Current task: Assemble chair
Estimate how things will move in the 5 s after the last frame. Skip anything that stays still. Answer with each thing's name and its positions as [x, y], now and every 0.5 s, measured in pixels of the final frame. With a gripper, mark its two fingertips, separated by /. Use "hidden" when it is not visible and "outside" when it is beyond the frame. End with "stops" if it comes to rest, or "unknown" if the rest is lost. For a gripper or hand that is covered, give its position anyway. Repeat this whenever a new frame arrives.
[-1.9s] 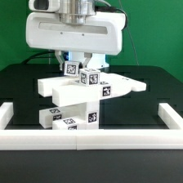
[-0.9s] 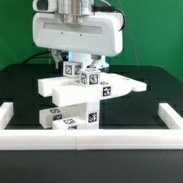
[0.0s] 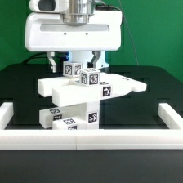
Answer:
gripper: [59, 72]/[87, 71] [59, 73]/[85, 70] [66, 72]/[78, 71] [66, 72]/[79, 71] [67, 72]/[79, 72] [68, 71]/[80, 73] [71, 71]/[80, 73] [66, 70]/[86, 74] [64, 71]/[92, 73] [62, 72]/[91, 72] [61, 73]/[88, 71]

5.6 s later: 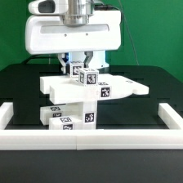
gripper: [69, 73]/[81, 72] [68, 73]/[80, 73] [68, 72]/[79, 74] [71, 72]/[78, 74] [69, 71]/[85, 76] [65, 72]/[91, 74] [63, 73]/[92, 73] [62, 74]/[91, 72] [61, 75]/[87, 71] [69, 74]/[80, 72] [68, 74]/[80, 73]

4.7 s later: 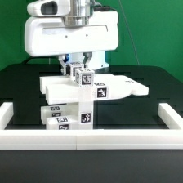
gripper: [68, 74]/[80, 73] [68, 73]/[80, 73] [69, 73]/[80, 74] [70, 72]/[82, 75] [67, 72]/[92, 75] [64, 73]/[93, 73] [63, 75]/[91, 72] [62, 75]/[87, 71] [70, 74]/[80, 73] [69, 74]/[81, 73] [70, 73]/[81, 74]

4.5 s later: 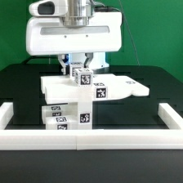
white chair assembly: [85, 98] [85, 98] [85, 98] [85, 98] [85, 98] [85, 98] [85, 98] [85, 98] [84, 98] [80, 99] [76, 99]
gripper: [69, 74]/[81, 73] [70, 73]/[81, 74] [72, 73]/[81, 74] [67, 72]/[90, 75] [64, 73]/[94, 74] [64, 75]/[93, 72] [63, 76]/[89, 72] [71, 74]/[81, 73] [70, 74]/[82, 73] [70, 73]/[82, 74] [64, 73]/[90, 74]

